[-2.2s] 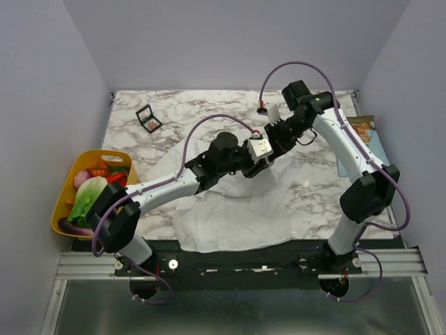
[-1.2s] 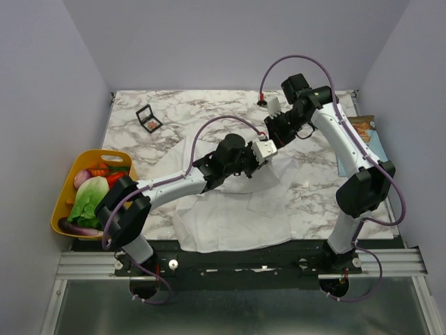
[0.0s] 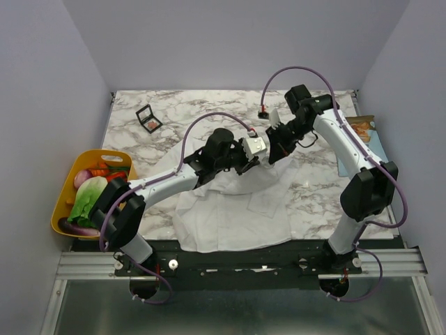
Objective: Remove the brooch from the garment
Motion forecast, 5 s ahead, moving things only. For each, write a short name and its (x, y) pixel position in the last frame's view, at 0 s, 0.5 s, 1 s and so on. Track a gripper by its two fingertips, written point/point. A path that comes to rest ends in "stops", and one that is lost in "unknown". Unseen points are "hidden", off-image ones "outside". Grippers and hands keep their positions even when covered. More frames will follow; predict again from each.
small round brooch: (268, 164) (269, 171) (269, 176) stops
robot's left gripper: (257, 156)/(260, 162) (257, 164)/(259, 177) (262, 161)/(265, 175) (263, 160)/(266, 173) (264, 161)/(267, 174) (267, 169)/(269, 182) (268, 171)/(269, 181) (269, 173)/(270, 179) (269, 174)/(270, 178) (269, 173)/(270, 180) (268, 171)/(270, 182)
robot's right gripper: (271, 162)/(271, 162) (272, 169)/(272, 169) (271, 172)/(271, 172) stops

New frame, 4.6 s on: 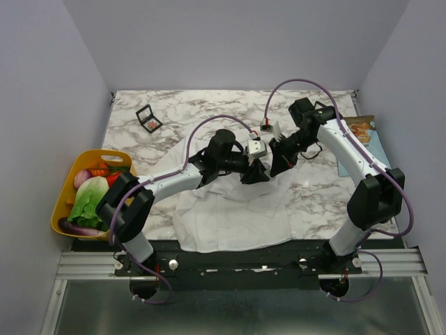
small round brooch: (269, 176) (269, 175) (269, 173) (269, 168) (268, 156) (269, 161) (269, 165) (268, 178) stops
robot's left gripper: (269, 172)/(270, 180) (268, 171)/(270, 183) (267, 169)/(269, 182) (267, 174)/(267, 175) (266, 176)/(266, 176) (242, 149)/(246, 157) (250, 140)/(252, 157) (262, 169)/(260, 187) (269, 176)/(267, 190) (272, 175)/(271, 186) (272, 178)/(271, 187)
robot's right gripper: (271, 175)/(271, 175) (270, 173)/(270, 173) (272, 170)/(272, 170) (273, 166)/(273, 166) (270, 153)/(270, 153) (277, 151)/(277, 151) (274, 165)/(274, 165) (272, 175)/(272, 175) (272, 179)/(272, 179) stops

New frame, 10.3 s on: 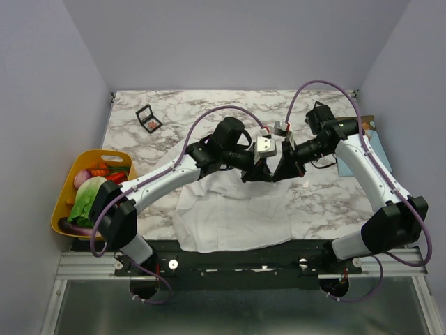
small round brooch: hidden hidden hidden hidden (269, 174) (270, 169) (281, 154) (294, 140) hidden hidden hidden
robot's left gripper: (273, 178)/(273, 180) (273, 178)/(273, 180) (273, 176)/(273, 181) (273, 175)/(273, 181) (271, 175)/(271, 188) (250, 154)/(252, 179) (231, 143)/(237, 167) (209, 146)/(218, 171) (184, 149)/(201, 170) (174, 149)/(193, 167) (164, 151)/(185, 169)
robot's right gripper: (272, 179)/(272, 179) (272, 178)/(272, 178) (273, 177)/(273, 177) (273, 176)/(273, 176) (272, 174)/(272, 174) (273, 171)/(273, 171) (285, 154)/(285, 154) (305, 137)/(305, 137) (316, 117)/(316, 117) (322, 117)/(322, 117) (320, 111)/(320, 111)

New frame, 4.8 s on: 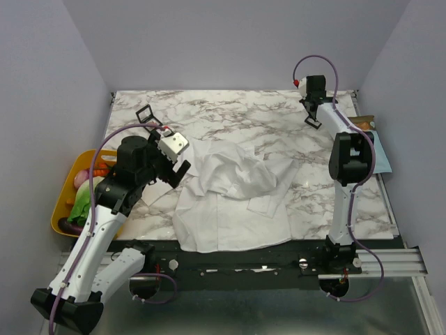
robot's left gripper: (169, 150)/(188, 169) (163, 152)/(183, 170) (163, 154)/(183, 171) (164, 155)/(184, 171) (165, 156)/(185, 172) stops
robot's right gripper: (321, 112)/(321, 112) (320, 111)/(320, 111) (320, 115)/(320, 115) (320, 117)/(320, 117) (318, 117)/(320, 116) (317, 119)/(321, 116) (314, 120)/(321, 116) (312, 120)/(320, 115) (311, 119)/(320, 114) (307, 119)/(317, 113) (301, 124)/(320, 114)

